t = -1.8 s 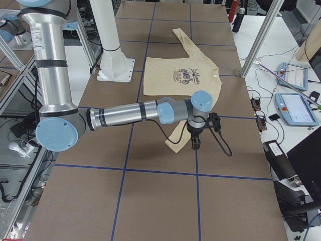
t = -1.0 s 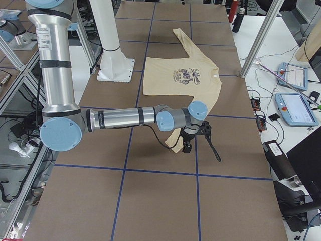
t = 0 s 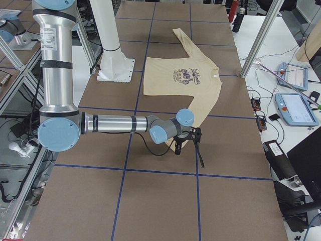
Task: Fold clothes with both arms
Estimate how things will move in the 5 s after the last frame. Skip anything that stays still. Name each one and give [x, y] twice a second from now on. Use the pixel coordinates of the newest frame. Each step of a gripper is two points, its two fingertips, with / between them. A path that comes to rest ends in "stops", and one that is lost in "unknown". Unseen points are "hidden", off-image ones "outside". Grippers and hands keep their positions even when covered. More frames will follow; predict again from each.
robot's right gripper: [178, 138]/[177, 152] [178, 140]/[176, 154] [177, 143]/[175, 155] [177, 145]/[176, 153] stops

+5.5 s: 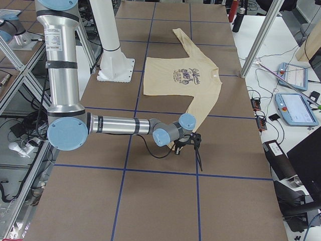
beige long-sleeve printed shirt: [187, 80] [187, 80] [186, 78] [185, 76] stops
robot's left gripper: outside/[184, 3] outside/[183, 3] outside/[183, 3] outside/[183, 3] outside/[183, 3] [186, 7]/[182, 10] [183, 18]/[179, 21] [180, 23]/[178, 26] [180, 26]/[179, 28] [180, 28]/[178, 29] [179, 29]/[178, 30]
robot's right gripper: [177, 149]/[176, 152] [180, 140]/[180, 140] [190, 96]/[190, 97] [199, 62]/[199, 62] [200, 50]/[200, 51] [201, 37]/[198, 43] [199, 42]/[194, 50] [197, 56]/[192, 66] [198, 62]/[193, 72] [198, 65]/[193, 74] [198, 66]/[193, 75]

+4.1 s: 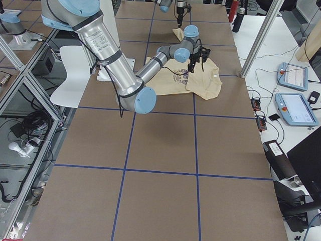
robot's left gripper: [180, 26]/[179, 28] [179, 28]/[178, 30] [179, 29]/[178, 30] [178, 30]/[178, 30] [185, 32]/[185, 32] [191, 46]/[191, 46] [202, 59]/[202, 59] [207, 67]/[207, 67] [202, 63]/[207, 62] [191, 50]/[194, 48] [182, 39]/[183, 38]
robot's right gripper: [198, 63]/[193, 73] [198, 65]/[193, 74] [198, 66]/[193, 75] [200, 69]/[194, 79] [203, 90]/[198, 100] [200, 117]/[198, 129] [195, 131]/[194, 144] [194, 134]/[193, 148] [190, 124]/[188, 137] [179, 102]/[172, 113] [157, 88]/[149, 97]

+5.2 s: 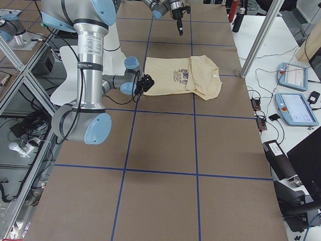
robot's left gripper: [181, 36]/[182, 35] [182, 34]/[182, 32] [181, 33]/[182, 31] [181, 33]/[182, 32] [181, 33]/[182, 32] [180, 35]/[181, 35] [160, 47]/[162, 49] [145, 51]/[147, 54] [143, 53]/[145, 56] [147, 55]/[149, 57] [147, 56]/[149, 59]
robot's right gripper: [150, 86]/[141, 95] [144, 89]/[136, 96] [145, 90]/[138, 97] [149, 89]/[142, 95] [148, 92]/[144, 96] [146, 93]/[146, 93] [144, 93]/[144, 93] stops

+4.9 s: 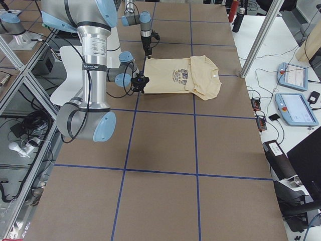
beige long-sleeve printed shirt: [183, 77] [183, 77] [183, 77] [183, 77] [181, 76] [178, 76] [174, 76] [179, 78] [184, 78] [188, 79] [189, 79]
robot's left gripper: [147, 56]/[149, 59] [147, 57]/[149, 60] [146, 58]/[148, 60] [147, 59]/[148, 60] [145, 56]/[145, 56] [143, 53]/[143, 53] [143, 51]/[143, 51] [162, 47]/[162, 47] [184, 42]/[184, 42] [194, 46]/[194, 46] [201, 53]/[201, 53]
robot's right gripper: [143, 93]/[143, 93] [143, 93]/[143, 93] [143, 93]/[143, 93] [143, 93]/[143, 93] [143, 91]/[143, 91] [135, 88]/[134, 88] [133, 84]/[133, 84] [154, 84]/[154, 84] [179, 86]/[178, 86] [193, 92]/[193, 92] [200, 96]/[200, 96]

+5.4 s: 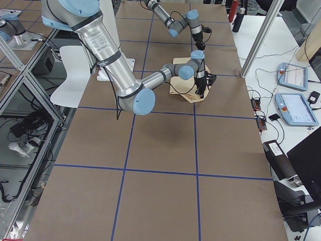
beige long-sleeve printed shirt: [190, 79] [190, 79] [190, 79] [190, 79] [190, 79] [187, 80] [181, 81] [174, 83] [170, 84] [169, 84] [167, 85]
robot's left gripper: [203, 55]/[203, 55] [202, 57]/[202, 57] [203, 55]/[205, 55] [206, 50]/[207, 50] [206, 49]/[207, 49] [206, 49]/[207, 49] [206, 49]/[207, 49] [204, 48]/[205, 48] [194, 50]/[195, 49] [183, 52]/[185, 52] [173, 57]/[175, 59]
robot's right gripper: [202, 98]/[202, 98] [205, 96]/[203, 98] [212, 90]/[207, 96] [198, 86]/[192, 93] [182, 87]/[175, 93] [177, 88]/[171, 94] [174, 90]/[173, 91] [159, 87]/[159, 88] [135, 81]/[134, 82] [132, 73]/[128, 76] [161, 68]/[152, 76]

